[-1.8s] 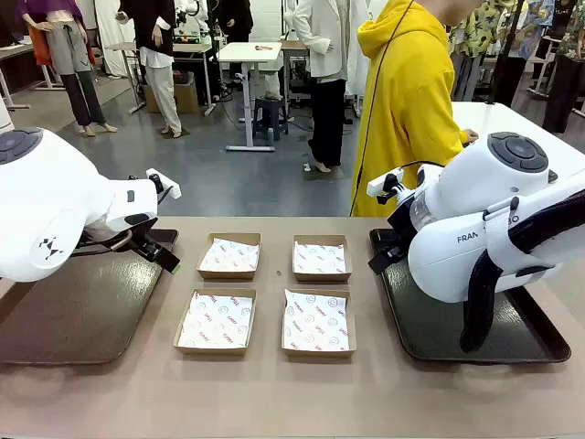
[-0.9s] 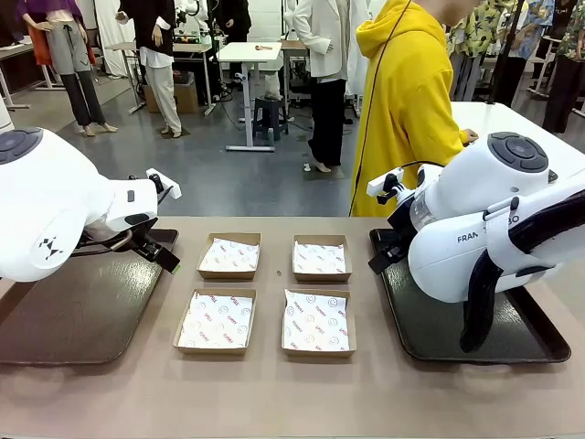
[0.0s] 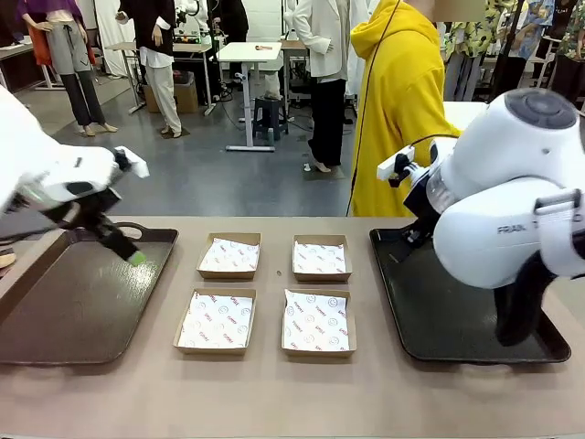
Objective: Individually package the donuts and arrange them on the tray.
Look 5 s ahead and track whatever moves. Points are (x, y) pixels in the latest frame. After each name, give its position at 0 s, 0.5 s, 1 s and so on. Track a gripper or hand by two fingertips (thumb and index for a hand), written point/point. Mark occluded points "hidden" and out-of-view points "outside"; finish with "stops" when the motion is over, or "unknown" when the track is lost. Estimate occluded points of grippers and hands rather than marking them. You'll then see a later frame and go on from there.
red glazed donut: hidden (451, 152) (428, 153) (394, 153) (331, 145) (288, 146) (275, 155) (260, 161) (246, 165) (244, 169) (254, 162)
chocolate sprinkled donut: hidden (453, 144) (443, 147) (419, 152) (357, 148) (316, 151) (306, 161) (294, 166) (283, 168) (282, 172) (290, 165)
dark donut with white drizzle: hidden hidden hidden (417, 164) (341, 158) (286, 160) (267, 170) (252, 178) (241, 185) (242, 189) (251, 180)
yellow frosted donut: hidden hidden hidden (444, 161) (372, 159) (320, 164) (304, 176) (293, 183) (285, 187) (287, 191) (294, 181)
small black serving tray: hidden (462, 153) (448, 157) (418, 163) (353, 159) (305, 162) (288, 173) (275, 180) (265, 185) (266, 189) (274, 181)
hand on the left: outside outside outside (382, 164)/(374, 169) (308, 153)/(301, 159) (256, 151)/(248, 157) (237, 161)/(228, 165) (218, 166)/(211, 172) (203, 172)/(195, 180) (202, 177)/(194, 186) (216, 174)/(205, 181)
hand on the right: outside (454, 134)/(459, 138) outside (451, 152)/(455, 156) (391, 152)/(399, 159) (351, 159)/(361, 168) (340, 169)/(352, 183) (331, 173)/(345, 188) (323, 174)/(338, 187) (324, 177)/(339, 189) (330, 172)/(345, 182)
robot's left gripper: (133, 263)/(109, 241) (67, 268)/(49, 246) (79, 269)/(60, 246) (77, 274)/(57, 256) (24, 242)/(9, 264) outside outside outside stops
robot's right gripper: (429, 232)/(399, 258) (464, 238)/(431, 267) (455, 240)/(423, 268) (452, 255)/(421, 279) (500, 296)/(478, 281) (539, 284)/(526, 248) outside outside stops

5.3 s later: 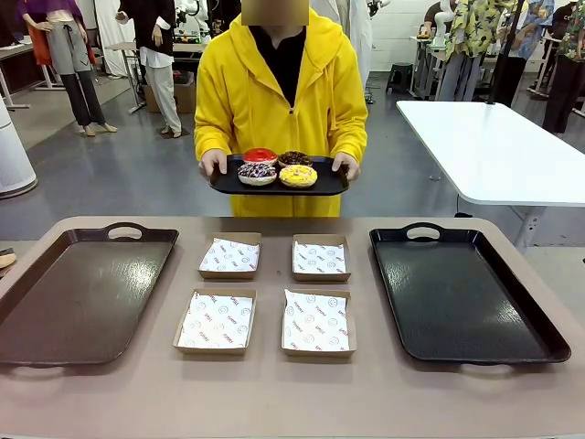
hand on the left: (224, 172)/(212, 178) (231, 168)/(221, 175) (230, 167)/(222, 175) (229, 167)/(221, 174) (228, 167)/(220, 173) (227, 167)/(218, 173) (225, 166)/(217, 172) (226, 163)/(217, 170) (228, 161)/(219, 168) stops
hand on the right: (335, 169)/(348, 178) (338, 171)/(351, 177) (343, 172)/(352, 176) (342, 172)/(351, 176) (340, 173)/(350, 176) (339, 173)/(349, 176) (337, 167)/(347, 173) (341, 158)/(347, 170) stops
robot's right gripper: outside outside (518, 201)/(506, 161) (422, 231)/(382, 211) (391, 290)/(347, 282) (374, 314)/(332, 306) (376, 311)/(335, 303) (376, 312)/(333, 305) (376, 316)/(331, 313) (356, 316)/(343, 314) (353, 316)/(346, 315)

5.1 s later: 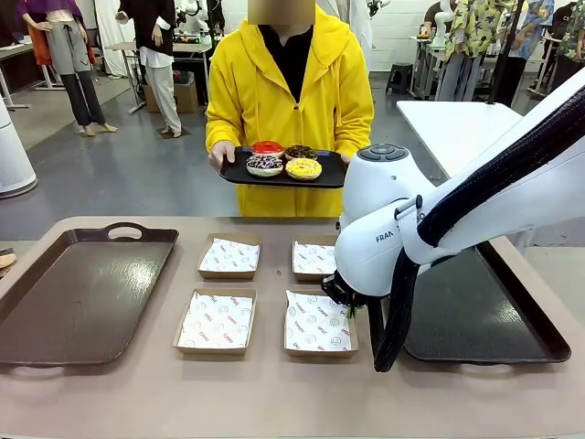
paper-lined cardboard box: (320, 323) (314, 322) (309, 262) (304, 206) (301, 194) (301, 193) (301, 193) (301, 195) (304, 193) (311, 187) (388, 185)
red glazed donut: (268, 150) (270, 149) (270, 150) (271, 151) (269, 149) (269, 140) (282, 154) (301, 188) (303, 190) (307, 185) (381, 185)
chocolate sprinkled donut: (300, 154) (303, 153) (303, 153) (303, 154) (302, 153) (302, 154) (303, 156) (303, 158) (298, 162) (288, 166) (290, 164)
dark donut with white drizzle: (264, 165) (267, 164) (268, 165) (269, 166) (267, 166) (267, 168) (269, 172) (269, 176) (264, 178) (253, 181) (254, 180)
yellow frosted donut: (303, 168) (306, 166) (307, 168) (308, 169) (307, 168) (307, 170) (308, 171) (310, 173) (305, 177) (294, 182) (296, 181)
small black serving tray: (286, 167) (288, 166) (289, 167) (290, 168) (288, 168) (288, 169) (290, 172) (291, 175) (285, 178) (273, 181) (276, 180)
hand on the left: (231, 161)/(222, 169) (231, 159)/(224, 167) (243, 152)/(250, 149) (258, 149)/(277, 140) (261, 152)/(282, 149) (257, 147)/(281, 142) (264, 165)/(289, 159) (265, 185)/(288, 177) (237, 169)/(249, 162) (212, 176)/(205, 182) (213, 175)/(206, 182)
robot's left gripper: outside outside outside outside outside outside outside outside outside outside (43, 189)/(18, 231)
robot's right gripper: (351, 315)/(349, 315) (345, 310)/(345, 310) (347, 243)/(347, 243) (336, 192)/(336, 192) (333, 182)/(332, 182) (333, 182)/(332, 182) (333, 182)/(332, 182) (333, 182)/(332, 182) (333, 182)/(332, 182) (342, 173)/(342, 173) (427, 175)/(427, 175)

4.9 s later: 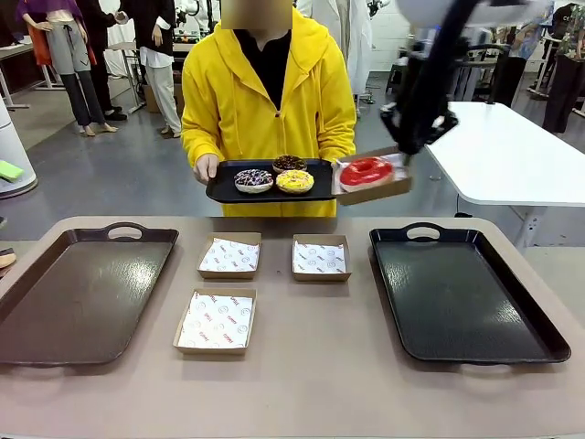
paper-lined cardboard box: (372, 176) (413, 222) (421, 254) (421, 261) (421, 260) (424, 265) (430, 280) (432, 289) (433, 297) (433, 305) (433, 308)
red glazed donut: (367, 175) (404, 223) (414, 256) (414, 262) (414, 261) (417, 266) (423, 281) (424, 291) (425, 299) (425, 308) (425, 311)
chocolate sprinkled donut: (290, 165) (296, 161) (305, 158) (311, 156) stops
dark donut with white drizzle: (253, 180) (260, 176) (269, 170) (274, 168) stops
yellow frosted donut: (294, 181) (302, 177) (309, 173) (314, 170) stops
small black serving tray: (274, 180) (282, 176) (291, 172) (296, 169) stops
hand on the left: (212, 176)/(205, 182) (218, 171)/(212, 178) (228, 166)/(222, 173) (234, 163)/(228, 169) stops
hand on the right: (333, 164)/(341, 174) (340, 162)/(349, 173) (350, 160)/(357, 171) (356, 158)/(362, 170) (354, 157)/(360, 169) stops
robot's left gripper: (21, 182)/(4, 227) (114, 249)/(68, 271) (148, 277)/(98, 290) (168, 290)/(120, 296) (173, 292)/(125, 297) (173, 291)/(124, 297) (186, 305)/(138, 306) (196, 318)/(148, 316) (202, 316)/(156, 316) (203, 318)/(158, 319) (205, 320)/(160, 320)
robot's right gripper: (411, 166)/(411, 166) (447, 214)/(446, 214) (451, 243)/(450, 243) (450, 246)/(449, 246) (450, 245)/(449, 245) (450, 245)/(449, 245) (457, 261)/(457, 261) (466, 278)/(466, 278) (465, 283)/(464, 283) (459, 290)/(458, 290) (458, 293)/(458, 293)

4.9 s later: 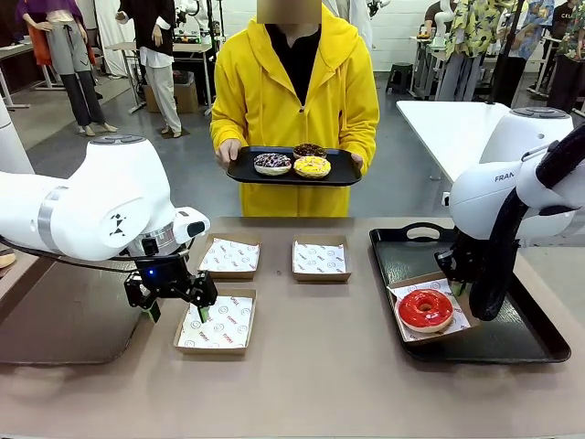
paper-lined cardboard box: (217, 321) (217, 321) (217, 321) (213, 320) (211, 316) (211, 291) (214, 233) (223, 202) (230, 197) stops
chocolate sprinkled donut: (309, 153) (310, 153) (309, 152) (309, 151) (309, 150) (309, 149) (308, 151) (306, 150) (294, 142) (276, 131) (254, 153)
hand on the left: (233, 159)/(226, 166) (234, 158)/(227, 166) (233, 158)/(226, 166) (232, 157)/(226, 164) (233, 156)/(226, 163) (250, 153)/(247, 157) (292, 146)/(301, 143) (305, 149)/(322, 146) (287, 145)/(308, 143) (261, 132)/(286, 129) (235, 153)/(256, 156)
robot's left gripper: (205, 320)/(159, 321) (202, 315)/(166, 314) (194, 318)/(173, 317) (187, 319)/(180, 318) (184, 318)/(183, 318) (175, 279)/(174, 279) (178, 219)/(177, 219) (191, 192)/(190, 192) (201, 189)/(200, 189) stops
robot's right gripper: (458, 293)/(457, 293) (460, 293)/(458, 293) (464, 293)/(451, 293) (477, 291)/(440, 289) (484, 287)/(439, 283) (527, 253)/(489, 220) outside outside outside stops

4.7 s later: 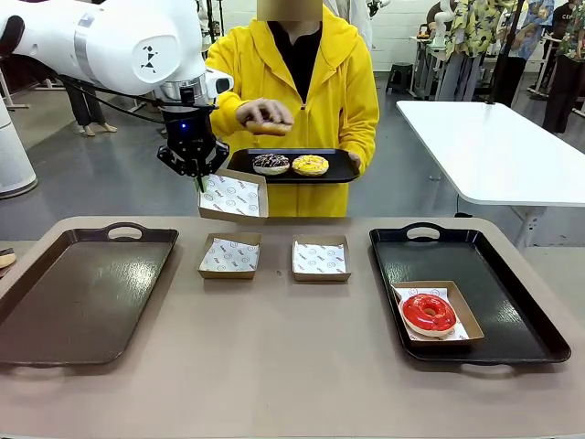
paper-lined cardboard box: (233, 196) (233, 199) (233, 200) (233, 200) (219, 200) (178, 218) (129, 264) (103, 279) (104, 280) (97, 283) (78, 293)
chocolate sprinkled donut: (269, 126) (245, 171) (230, 198) (231, 198) (220, 200) (185, 220) (139, 268) (114, 283) (115, 284) (108, 287) (89, 297)
dark donut with white drizzle: (271, 164) (278, 165) (282, 166) (276, 169) (265, 173) (264, 172) (266, 169) (274, 165) (276, 162) stops
yellow frosted donut: (310, 166) (317, 167) (322, 168) (316, 170) (305, 174) (305, 172) (308, 169) (314, 166) stops
hand on the left: (250, 126)/(277, 123) (224, 171)/(243, 178) (216, 176)/(230, 182) (227, 152)/(233, 151) (225, 168)/(219, 173) (224, 169)/(217, 174) (226, 167)/(220, 173) (234, 162)/(227, 169) (236, 158)/(229, 166) stops
robot's left gripper: (202, 188)/(202, 188) (202, 188)/(202, 188) (202, 189)/(201, 189) (202, 189)/(201, 189) (200, 185)/(200, 185) (140, 209)/(140, 209) (92, 257)/(91, 257) (67, 269)/(67, 269) (68, 269)/(68, 269) (62, 272)/(62, 272) (48, 279)/(47, 279)
robot's right gripper: outside outside outside outside outside (540, 185)/(521, 146) (468, 201)/(435, 176) (453, 211)/(419, 188) (455, 209)/(421, 186) (445, 210)/(410, 190) (395, 212)/(356, 201)

